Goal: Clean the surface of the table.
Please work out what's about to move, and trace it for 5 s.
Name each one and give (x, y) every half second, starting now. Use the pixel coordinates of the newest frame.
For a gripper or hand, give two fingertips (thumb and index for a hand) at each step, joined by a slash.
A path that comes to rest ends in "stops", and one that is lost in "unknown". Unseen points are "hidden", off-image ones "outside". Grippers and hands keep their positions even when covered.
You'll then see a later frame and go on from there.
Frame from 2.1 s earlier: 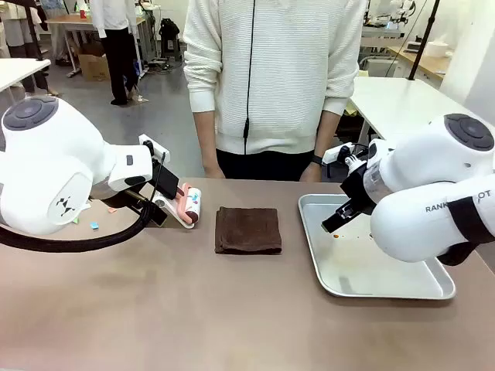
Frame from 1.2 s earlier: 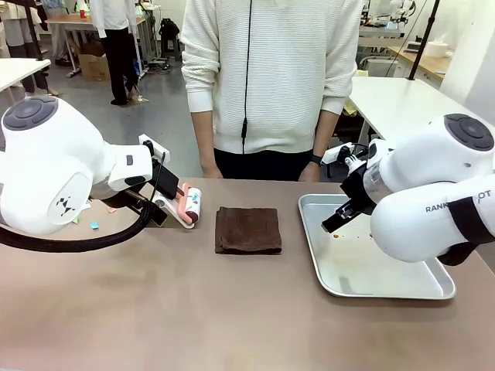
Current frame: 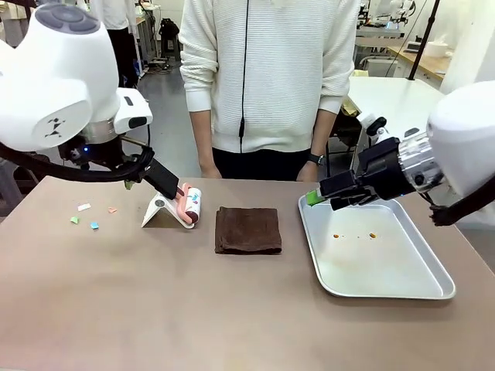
robot's left gripper: (129, 184)/(88, 170) (126, 186)/(85, 172) (126, 186)/(86, 172) (146, 190)/(113, 184) (81, 183)/(76, 202) (22, 186)/(14, 228) (14, 193)/(5, 238) (20, 187)/(10, 231) (73, 116)/(58, 159) (124, 100)/(93, 135) (162, 132)/(127, 156)
robot's right gripper: (333, 206)/(310, 199) (332, 206)/(308, 200) (333, 206)/(308, 200) (341, 224)/(324, 206) (413, 194)/(412, 156) (464, 207)/(467, 171) (461, 214)/(466, 181) (460, 210)/(465, 176) (424, 152)/(419, 120) (312, 144)/(286, 123) (286, 205)/(255, 199)

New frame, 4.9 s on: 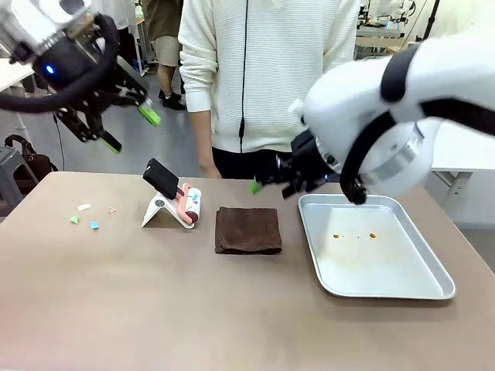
robot's left gripper: (154, 122)/(119, 147) (180, 157)/(146, 176) (187, 170)/(153, 186) (184, 172)/(150, 188) (178, 179)/(147, 194) (170, 178)/(140, 195) (178, 172)/(152, 193) (172, 168)/(150, 192) (164, 161)/(144, 186) (168, 154)/(149, 179) (171, 157)/(151, 181)
robot's right gripper: (282, 193)/(252, 184) (295, 211)/(263, 206) (292, 212)/(260, 205) (290, 216)/(259, 209) (284, 223)/(253, 217) (276, 224)/(244, 218) (277, 230)/(245, 224) (276, 233)/(245, 226) (274, 238)/(242, 231) (283, 234)/(250, 228) (280, 230)/(249, 225)

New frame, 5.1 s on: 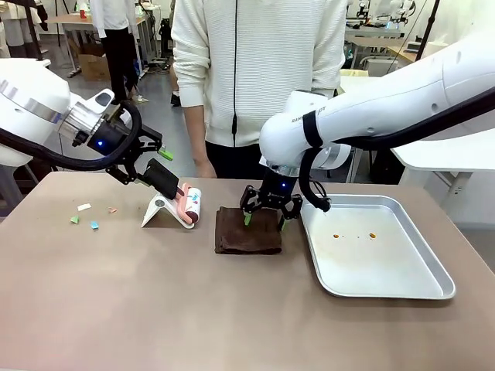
pink lint roller with black handle: (176, 192) (176, 192) (177, 192) (179, 191) (180, 190) (176, 185) (166, 171) (121, 167) (99, 169) (98, 169) (59, 154)
brown cloth: (248, 230) (248, 230) (248, 231) (247, 231) (247, 231) (248, 225) (251, 211) (260, 183) (267, 183) (270, 185) (309, 172)
robot's left gripper: (171, 158)/(151, 181) (169, 166)/(152, 182) (168, 172)/(158, 181) (166, 175)/(161, 180) (167, 175)/(162, 180) (165, 172)/(160, 177) (152, 157)/(148, 163) (104, 153)/(103, 161) (62, 164)/(63, 173) (69, 160)/(71, 168) (33, 147)/(36, 156)
robot's right gripper: (280, 229)/(248, 223) (276, 229)/(251, 224) (270, 228)/(263, 227) (268, 227)/(263, 227) (267, 227)/(264, 227) (264, 226)/(262, 225) (254, 196)/(253, 194) (265, 161)/(265, 159) (272, 160)/(272, 157) (274, 162)/(274, 159) (310, 154)/(310, 151)

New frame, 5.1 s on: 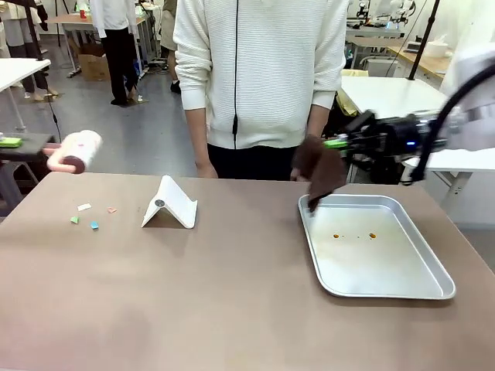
pink lint roller with black handle: (49, 150) (6, 156) (4, 152) (2, 148) stops
brown cloth: (319, 169) (420, 166) (427, 174) (434, 183) (439, 189) (439, 189) (439, 189) (439, 189) (428, 184) (412, 183) (407, 212)
hand on the right: (292, 180)/(298, 189) (292, 179)/(297, 188) (291, 179)/(296, 187) (290, 179)/(295, 187) (290, 176)/(296, 184) (296, 158)/(302, 170) (314, 151)/(336, 168) (327, 150)/(357, 170) (325, 150)/(356, 171) (322, 151)/(352, 172) (318, 151)/(346, 172)
robot's left gripper: (16, 146)/(20, 155) outside outside stops
robot's right gripper: (332, 148)/(332, 146) (430, 147)/(431, 144) (453, 170)/(453, 168) (450, 172)/(451, 169) (450, 173)/(451, 170) (450, 173)/(451, 170) (450, 173)/(451, 170) (450, 173)/(451, 170) (446, 161)/(447, 159) (419, 180)/(418, 178) (415, 208)/(414, 207)

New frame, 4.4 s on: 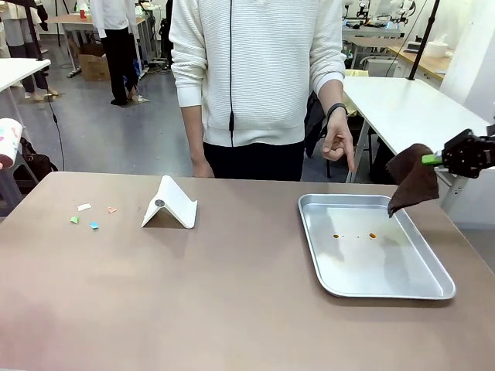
brown cloth: (413, 178) (408, 206) (401, 230) (389, 234) (377, 238) (365, 240) (353, 242) (362, 239) (366, 236) (370, 233) (381, 201)
hand on the left: (213, 178)/(207, 185) (211, 178)/(205, 186) (208, 178)/(202, 187) (204, 178)/(198, 188) (200, 178)/(194, 189) (196, 179)/(191, 191) (192, 181)/(188, 192) (198, 180)/(192, 190) (213, 179)/(207, 189) (230, 179)/(224, 188) (221, 179)/(215, 188)
hand on the right: (323, 151)/(353, 172) (319, 151)/(348, 172) (314, 154)/(340, 173) (306, 164)/(323, 178) (298, 175)/(305, 184) (297, 180)/(301, 186) (300, 180)/(306, 186) (300, 181)/(306, 189) (307, 182)/(313, 190) (316, 182)/(322, 192) (303, 182)/(308, 191)
robot's right gripper: (422, 167)/(421, 165) (415, 208)/(414, 207) (402, 216)/(401, 215) (379, 231)/(377, 230) (364, 235)/(362, 234) (340, 233)/(338, 232) (337, 237)/(335, 237) (346, 236)/(344, 236) (362, 232)/(360, 232) (354, 219)/(352, 218) (381, 182)/(381, 179)

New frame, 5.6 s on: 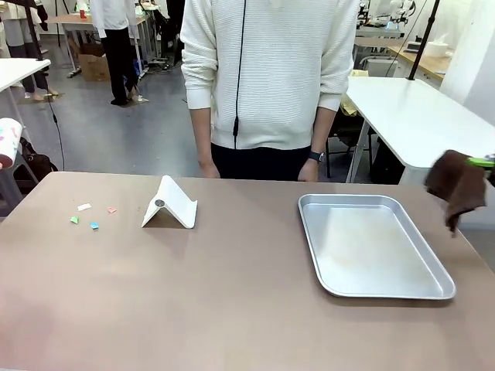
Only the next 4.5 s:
pink lint roller with black handle: (1, 145) (1, 145) (1, 145) (1, 145) (1, 144) (4, 144) (15, 179) (24, 199) (33, 211) (39, 209)
brown cloth: (457, 186) (461, 192) (465, 198) (468, 202) stops
robot's left gripper: outside outside outside outside outside outside outside outside (4, 198)/(0, 202) (13, 194)/(8, 199)
robot's right gripper: (466, 166)/(467, 163) (482, 181)/(483, 179) stops

